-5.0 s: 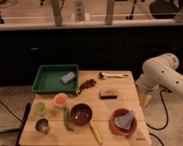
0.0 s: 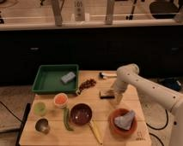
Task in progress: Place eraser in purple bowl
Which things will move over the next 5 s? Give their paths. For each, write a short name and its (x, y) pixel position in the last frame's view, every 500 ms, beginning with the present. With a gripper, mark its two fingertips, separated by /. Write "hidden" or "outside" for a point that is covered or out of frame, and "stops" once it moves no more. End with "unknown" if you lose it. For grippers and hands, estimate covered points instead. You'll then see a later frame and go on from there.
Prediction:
wooden eraser with black felt: (108, 94) (108, 95) (107, 96) (107, 96) (106, 97) (106, 98) (105, 99) (104, 100) (104, 101) (103, 102) (103, 103)
robot's right gripper: (117, 105)/(112, 89) (116, 105)/(111, 89) (115, 104)/(110, 89) (115, 103)/(110, 89) (114, 101)/(110, 91) (113, 97)/(112, 95) (115, 95)/(114, 94) (114, 96)/(114, 95) (113, 98)/(112, 96) (110, 101)/(108, 95) (107, 102)/(105, 96)

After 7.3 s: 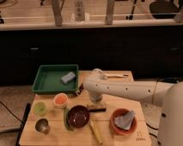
wooden eraser with black felt: (97, 108) (97, 108) (97, 108) (97, 108) (97, 108) (97, 108) (97, 108) (97, 108) (97, 106) (96, 104) (95, 103)
robot's right gripper: (98, 111)/(93, 101) (95, 108)/(94, 105) (95, 108)/(95, 106) (95, 108)/(94, 106) (97, 112)/(94, 101) (99, 115)/(94, 98) (100, 115)/(95, 98) (99, 116)/(95, 102) (98, 109)/(97, 106) (97, 104)/(97, 103) (95, 102)/(95, 101)

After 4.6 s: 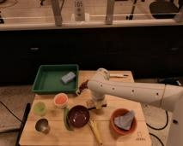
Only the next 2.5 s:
wooden eraser with black felt: (96, 104) (95, 103) (90, 104) (85, 109) (81, 114) (78, 116)
robot's right gripper: (96, 104)/(96, 103) (95, 102)/(95, 101) (90, 104)/(89, 103) (84, 109)/(83, 108) (81, 113)/(80, 112) (78, 115)/(77, 114)

